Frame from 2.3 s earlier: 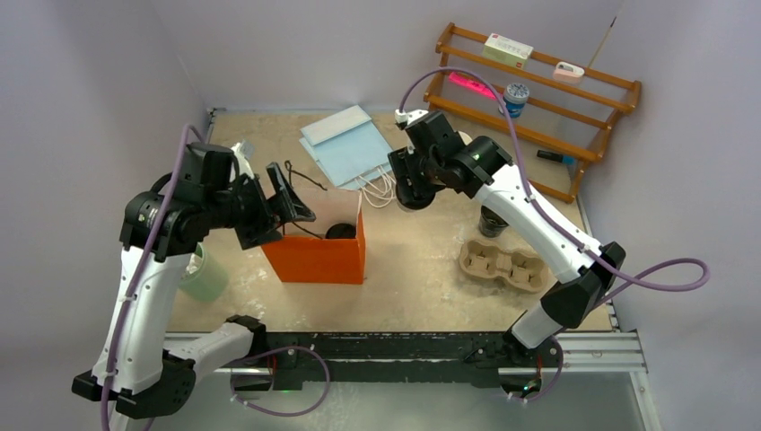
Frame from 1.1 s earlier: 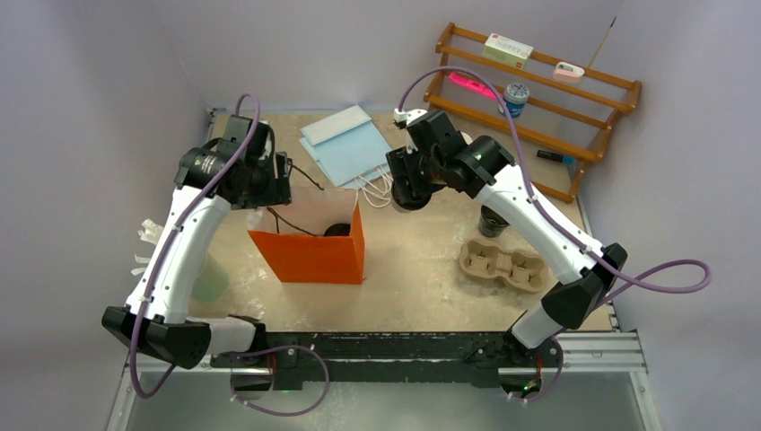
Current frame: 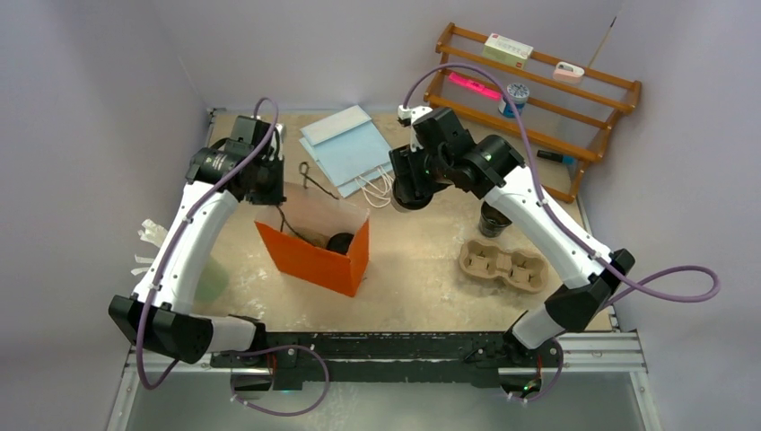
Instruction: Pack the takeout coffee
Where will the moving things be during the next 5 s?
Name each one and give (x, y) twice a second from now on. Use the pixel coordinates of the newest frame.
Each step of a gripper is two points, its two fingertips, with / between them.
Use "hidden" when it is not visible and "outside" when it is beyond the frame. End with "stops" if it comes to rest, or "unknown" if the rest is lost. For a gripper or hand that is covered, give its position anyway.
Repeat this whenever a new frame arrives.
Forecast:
orange paper bag: (314, 239) (348, 238) (358, 238) (357, 234) (359, 228) (367, 232) (379, 239) (387, 239) (398, 236) (399, 236) (395, 225)
dark lidded coffee cup: (411, 193) (404, 170) (367, 176) (369, 217) (373, 234) (360, 233) (358, 242) (373, 234) (373, 229) (379, 219) (387, 210)
black lidded coffee cup: (340, 246) (364, 257) (371, 250) (370, 254) hidden hidden hidden (405, 264) hidden (411, 248) (417, 240)
brown cardboard cup carrier: (323, 243) (353, 243) (358, 236) (356, 236) (357, 231) hidden hidden hidden hidden hidden (398, 235)
robot's left gripper: (279, 202)/(282, 202) (332, 187)/(333, 187) (342, 177)/(344, 177) (339, 180)/(341, 180) (333, 181)/(335, 181) (342, 191)/(344, 191) (359, 191)/(361, 192) (370, 188)/(371, 188) (380, 182)/(381, 182) (376, 182)/(378, 182) (356, 190)/(359, 189)
robot's right gripper: (401, 191)/(427, 180) (403, 168)/(430, 157) (377, 179)/(397, 159) (366, 220)/(385, 198) (372, 246)/(395, 222) (352, 232)/(373, 208) (351, 245)/(370, 220) (371, 236)/(391, 215) (373, 232)/(393, 213) (375, 222)/(396, 203) (382, 211)/(404, 191)

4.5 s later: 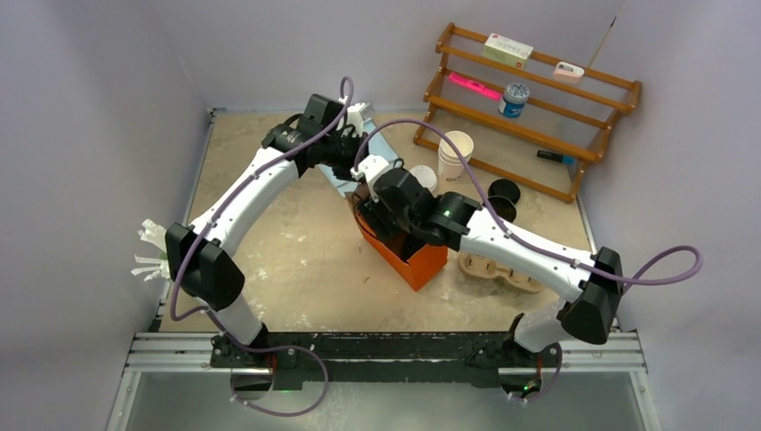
orange paper bag: (400, 236) (395, 224) (393, 223) (408, 211) (412, 214) (417, 211) (419, 208) (417, 211) (409, 219) (402, 226) (391, 235)
dark lidded coffee cup: (379, 218) (388, 210) (397, 212) (394, 196) (407, 196) (412, 194) (411, 195) (414, 196) (414, 203) (414, 210) (408, 209)
black lidded coffee cup: (411, 248) (417, 239) (419, 237) (427, 221) (436, 230) (440, 226) (442, 219) (442, 219) hidden hidden hidden
brown cardboard cup carrier: hidden (398, 235) (394, 232) (405, 220) (416, 224) (421, 220) (423, 214) (423, 214) hidden hidden hidden
robot's left gripper: (376, 182)/(377, 182) (355, 191)/(358, 190) (346, 211)/(350, 210) (336, 214)/(361, 207) (344, 165)/(367, 171) (378, 139)/(390, 163) (399, 137)/(405, 160) (411, 145)/(411, 153) (412, 146)/(412, 147) (389, 161)/(390, 162) (350, 191)/(351, 191)
robot's right gripper: (376, 222)/(397, 203) (382, 211)/(405, 191) (393, 219)/(418, 203) (384, 202)/(410, 187) (398, 197)/(425, 185) (401, 195)/(428, 184) (401, 196)/(427, 184) (403, 193)/(430, 182) (403, 203)/(429, 191) (406, 220)/(430, 209) (402, 205)/(428, 195)

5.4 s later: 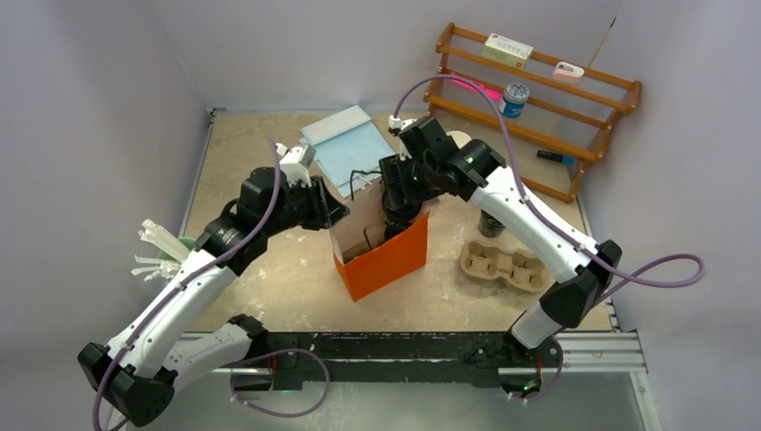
orange paper bag: (382, 242) (387, 236) (391, 230) (396, 223) (396, 223) (396, 223) (396, 223) (386, 224) (386, 235) (389, 237) (394, 234)
dark lidded coffee cup: (401, 205) (389, 193) (391, 193) (393, 193) (393, 201) (398, 206) (397, 205) (390, 213) (379, 210) (391, 226) (394, 231)
black lidded coffee cup: (397, 231) (396, 224) (391, 221) (387, 218) (386, 218) (386, 218) (386, 218) (371, 216) (372, 225) (375, 227) hidden
brown cardboard cup carrier: (375, 245) (385, 241) (389, 236) (393, 230) (394, 230) (394, 230) (393, 230) (383, 235) (383, 242) (388, 245) (396, 246)
robot's left gripper: (340, 209)/(348, 209) (350, 221)/(362, 222) (338, 210)/(363, 212) (301, 165)/(339, 168) (344, 126)/(366, 141) (377, 140)/(389, 159) (385, 163)/(388, 167) (374, 163)/(375, 164) (370, 176)/(371, 176) (367, 182)/(369, 182) (368, 184)/(370, 185)
robot's right gripper: (390, 201)/(415, 193) (374, 183)/(399, 175) (369, 175)/(395, 167) (378, 171)/(407, 166) (379, 191)/(408, 188) (388, 198)/(417, 195) (386, 198)/(414, 192) (377, 213)/(404, 201) (363, 198)/(391, 187) (374, 224)/(402, 215) (383, 228)/(411, 218)

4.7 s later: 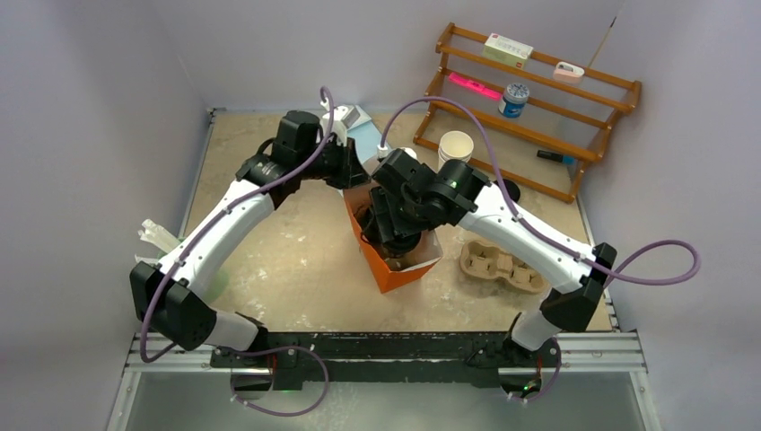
orange paper bag: (391, 236) (396, 233) (398, 237) (400, 239) (398, 241) (398, 241) (400, 237) (403, 229) (408, 216) (409, 221) (413, 232)
dark lidded coffee cup: (398, 235) (391, 229) (392, 232) (391, 219) (391, 213) (398, 223) (414, 237) (411, 238) (404, 229) (405, 227) (408, 233)
robot's left gripper: (369, 178)/(370, 179) (369, 185)/(371, 185) (372, 191)/(373, 191) (376, 197)/(377, 197) (368, 219)/(369, 218) (370, 217)/(371, 216) (374, 196)/(375, 196) (380, 177)/(381, 178) (393, 169)/(394, 169) (399, 175)/(400, 175) (396, 183)/(397, 183)
robot's right gripper: (386, 232)/(414, 223) (380, 231)/(406, 219) (383, 233)/(409, 219) (378, 219)/(404, 205) (379, 213)/(403, 198) (384, 227)/(409, 210) (408, 242)/(433, 227) (403, 243)/(428, 229) (394, 227)/(419, 213) (401, 231)/(425, 217) (403, 236)/(427, 222)

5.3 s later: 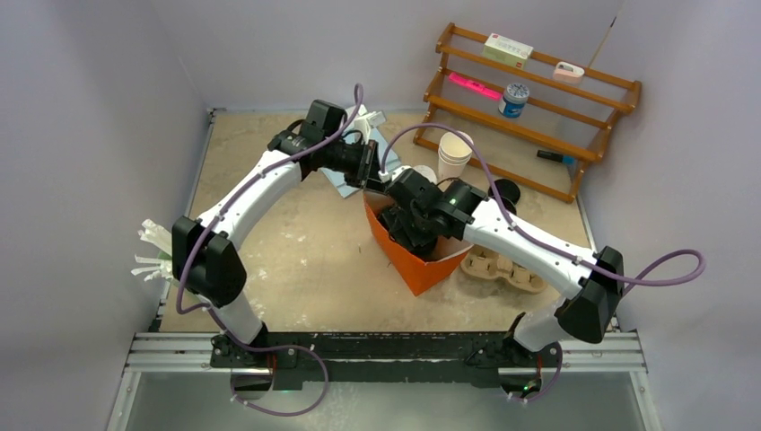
robot's left gripper: (391, 192)/(392, 192) (390, 194)/(391, 194) (390, 194)/(391, 195) (387, 194)/(388, 194) (381, 183)/(382, 184) (381, 177)/(383, 178) (385, 176)/(387, 177) stops
robot's right gripper: (406, 242)/(429, 228) (410, 259)/(433, 244) (407, 262)/(429, 248) (403, 264)/(425, 249) (403, 264)/(424, 250) (404, 263)/(426, 250) (407, 263)/(429, 250) (406, 260)/(428, 247) (400, 247)/(431, 230) (395, 236)/(427, 218) (396, 226)/(418, 214)

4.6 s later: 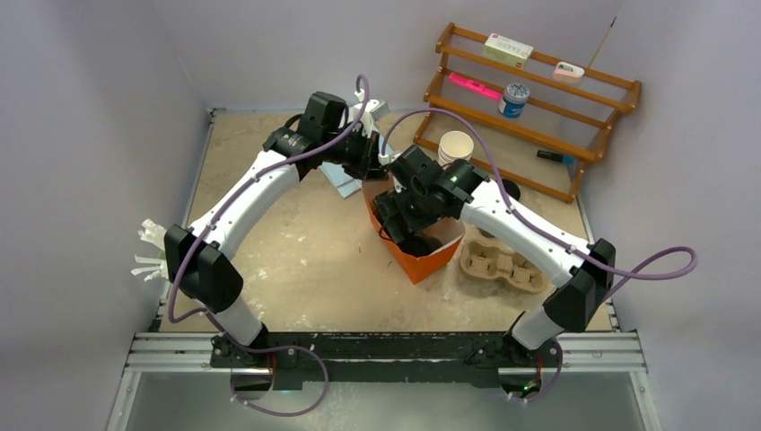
orange paper bag: (411, 226) (410, 226) (408, 226) (408, 223) (409, 226) (406, 239) (399, 245) (395, 244) (394, 242) (402, 249) (408, 255)
dark lidded coffee cup: (403, 231) (402, 228) (401, 225) hidden (401, 231) (394, 242) (387, 250) (385, 250) (383, 248) (393, 252) (401, 255)
black lidded coffee cup: (417, 248) (417, 244) (417, 241) hidden (432, 244) (426, 254) (418, 262) (409, 265) (393, 270) (400, 278) (405, 285)
robot's left gripper: (387, 176)/(388, 177) (386, 176)/(388, 177) (381, 175)/(382, 176) (379, 172)/(380, 173) (378, 180)/(380, 180) (370, 220)/(371, 221) (366, 212)/(368, 212) (368, 207)/(369, 207) (380, 189)/(381, 189) (394, 187)/(395, 187) (407, 198)/(408, 199)
robot's right gripper: (395, 235)/(427, 218) (396, 222)/(413, 213) (400, 219)/(408, 215) (400, 210)/(402, 209) (393, 195)/(393, 195) (389, 191)/(392, 190) (397, 184)/(434, 172) (430, 226)/(444, 222) (424, 238)/(425, 238) (411, 230)/(439, 228) (403, 186)/(403, 186)

